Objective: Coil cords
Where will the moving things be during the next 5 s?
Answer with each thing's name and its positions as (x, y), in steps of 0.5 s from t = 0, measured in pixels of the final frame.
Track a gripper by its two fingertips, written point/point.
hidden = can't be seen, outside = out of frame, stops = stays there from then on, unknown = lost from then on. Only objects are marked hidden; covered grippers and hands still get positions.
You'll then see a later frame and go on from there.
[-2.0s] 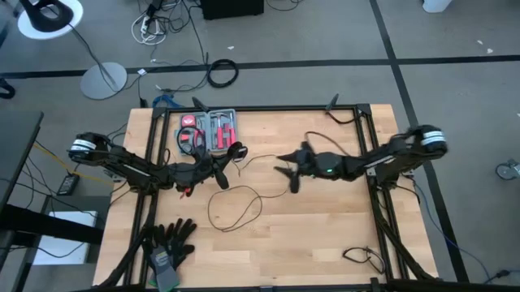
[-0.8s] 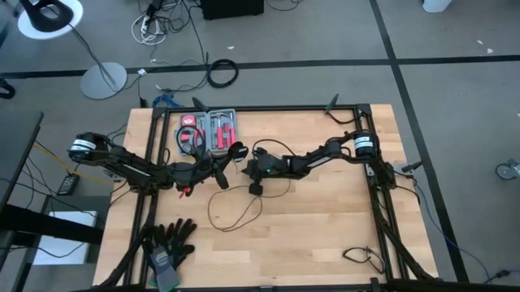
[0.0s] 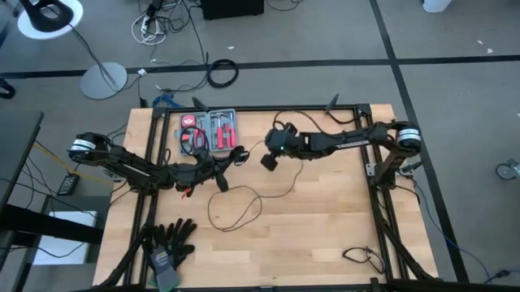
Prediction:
robot's right gripper: (267, 143)/(267, 143) (257, 138)/(257, 138) (235, 157)/(235, 157) (235, 164)/(236, 163) (245, 173)/(246, 168) (272, 177)/(273, 173) (281, 161)/(283, 158) (249, 169)/(251, 165) (241, 166)/(243, 158) (237, 166)/(238, 162) (247, 164)/(247, 164)

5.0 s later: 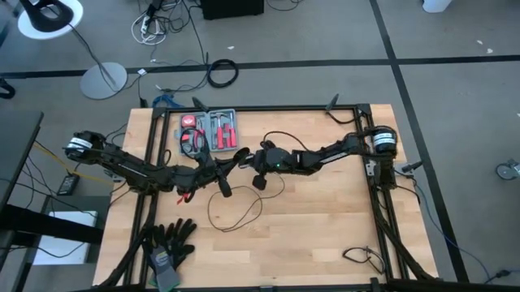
thin black cord: (245, 185) (245, 182) (242, 182) (239, 182) (238, 182) (239, 185) (239, 187) (238, 184) (238, 182) (239, 180) (239, 176)
robot's left gripper: (239, 160)/(239, 160) (236, 161)/(236, 161) (233, 156)/(233, 156) (232, 152)/(232, 152) (233, 155)/(233, 155) (231, 163)/(231, 163) (237, 161)/(237, 161) (235, 157)/(235, 157) (234, 155)/(234, 155) (233, 157)/(233, 157) (231, 152)/(231, 152)
robot's right gripper: (247, 164)/(247, 164) (261, 143)/(261, 143) (234, 162)/(234, 162) (238, 174)/(238, 171) (248, 185)/(248, 180) (268, 178)/(268, 175) (245, 175)/(246, 167) (242, 178)/(243, 171) (247, 174)/(247, 173) (257, 157)/(257, 157) (244, 152)/(245, 152)

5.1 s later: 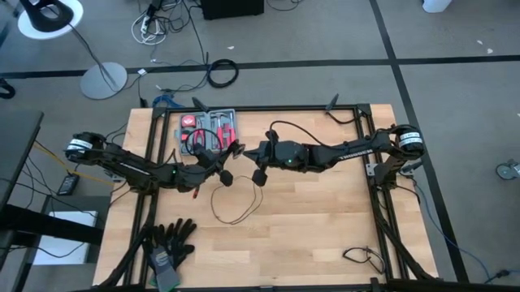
robot's left gripper: (231, 151)/(231, 151) (232, 150)/(232, 150) (233, 150)/(233, 150) (236, 151)/(236, 151) (237, 151)/(237, 151) (237, 150)/(237, 150) (237, 149)/(237, 149) (237, 149)/(237, 149) (236, 156)/(236, 156) (236, 153)/(236, 153) (248, 148)/(248, 148)
robot's right gripper: (244, 154)/(244, 154) (234, 164)/(234, 164) (232, 172)/(232, 171) (249, 179)/(250, 174) (247, 177)/(248, 173) (246, 173)/(247, 169) (242, 169)/(243, 166) (244, 168)/(244, 168) (260, 153)/(260, 153) (250, 152)/(250, 152) (250, 160)/(250, 160)

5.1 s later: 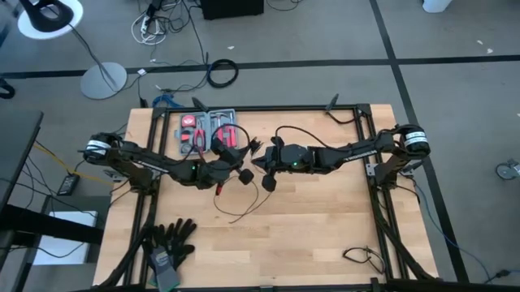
robot's left gripper: (248, 148)/(248, 148) (246, 152)/(246, 152) (245, 159)/(245, 159) (245, 159)/(245, 159) (245, 159)/(245, 159) (246, 160)/(246, 160) (246, 162)/(246, 162) (248, 159)/(248, 159) (246, 155)/(246, 155) stops
robot's right gripper: (252, 163)/(252, 162) (284, 170)/(284, 170) (273, 167)/(274, 166) (251, 173)/(252, 169) (248, 174)/(251, 167) (252, 170)/(252, 170) (262, 160)/(262, 160) (259, 158)/(259, 158) (260, 159)/(260, 159) (245, 167)/(245, 166) (249, 178)/(250, 174)

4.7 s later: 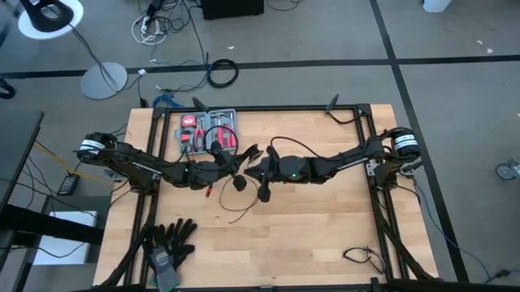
thin black cord: (247, 178) (250, 177) (250, 176) (250, 176) (249, 175) (248, 175) (249, 175) (248, 173) (245, 170) (244, 168) (242, 167)
robot's left gripper: (248, 155)/(248, 155) (249, 155)/(249, 155) (248, 154)/(248, 154) (248, 154)/(248, 154) (248, 154)/(248, 154) (248, 153)/(248, 153) (247, 156)/(247, 156) (245, 159)/(245, 159) (243, 153)/(243, 153) (243, 150)/(243, 150) (236, 147)/(236, 147)
robot's right gripper: (244, 173)/(244, 171) (256, 178)/(257, 174) (265, 181)/(266, 178) (262, 181)/(263, 178) (263, 182)/(263, 182) (253, 177)/(253, 177) (265, 163)/(265, 163) (262, 151)/(262, 151) (247, 159)/(247, 158) (241, 175)/(242, 170) (254, 184)/(255, 179)

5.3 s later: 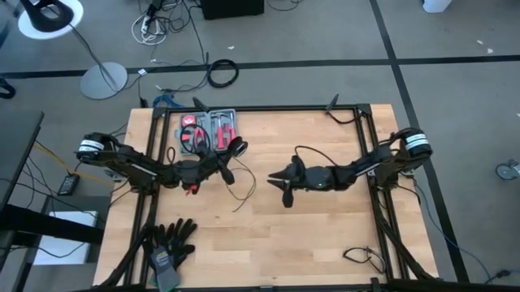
robot's left gripper: (235, 149)/(235, 149) (237, 149)/(237, 149) (237, 149)/(237, 149) (241, 155)/(241, 155) (239, 159)/(239, 159) (240, 154)/(240, 154) (242, 150)/(242, 150) (243, 146)/(243, 146) (245, 144)/(245, 144) (243, 147)/(243, 147) (238, 149)/(238, 149)
robot's right gripper: (267, 181)/(268, 176) (253, 180)/(254, 176) (252, 177)/(252, 177) (251, 169)/(251, 169) (257, 151)/(257, 151) (247, 154)/(247, 154) (245, 165)/(246, 159) (252, 177)/(253, 171) (250, 175)/(250, 171) (265, 180)/(265, 180) (295, 166)/(295, 166)

